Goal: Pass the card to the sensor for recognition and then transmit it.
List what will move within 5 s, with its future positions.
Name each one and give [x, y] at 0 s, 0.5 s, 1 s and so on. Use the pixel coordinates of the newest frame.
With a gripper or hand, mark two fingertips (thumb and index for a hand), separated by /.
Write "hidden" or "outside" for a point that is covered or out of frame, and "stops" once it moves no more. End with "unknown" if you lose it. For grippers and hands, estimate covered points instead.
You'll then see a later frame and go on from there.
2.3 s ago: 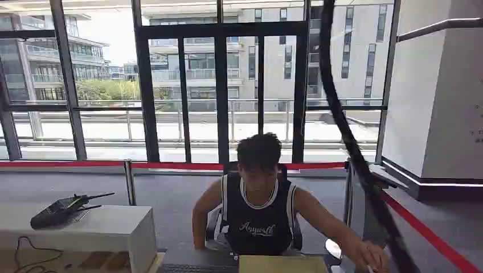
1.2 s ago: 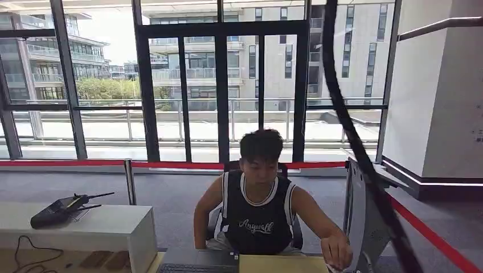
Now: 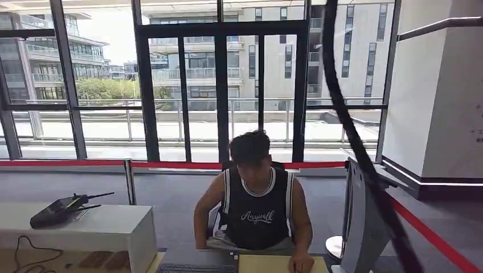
small card: hidden hidden hidden hidden [309, 258] [301, 239] [297, 262] hidden hidden hidden hidden
human hand on the right: [291, 271]/[298, 272] [290, 271]/[297, 272] [291, 271]/[298, 272] [299, 262]/[305, 266] [303, 251]/[309, 256] [295, 237]/[304, 241] [290, 259]/[300, 265] [280, 260]/[289, 266] [288, 262]/[295, 269] [313, 270]/[321, 272] [291, 270]/[299, 272]

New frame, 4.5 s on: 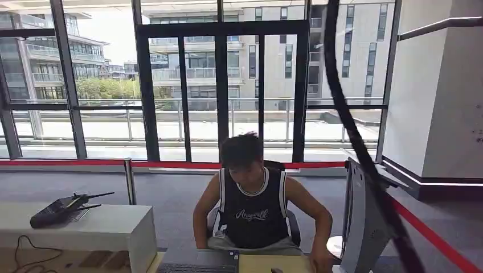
human hand on the right: [313, 270]/[321, 272] [291, 270]/[299, 272] outside outside outside outside outside outside outside outside outside

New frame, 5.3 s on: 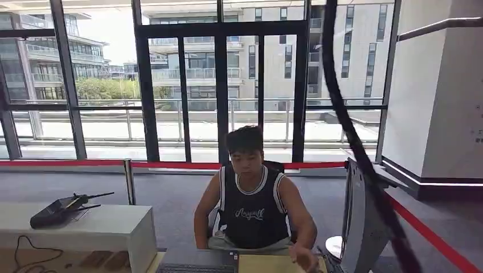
robot gripper: outside [287, 261]/[297, 253] [287, 268]/[299, 265] outside outside outside outside outside outside outside outside
human hand on the right: [293, 260]/[309, 269] [272, 253]/[285, 261] [280, 263]/[290, 268] outside outside outside outside outside outside outside outside

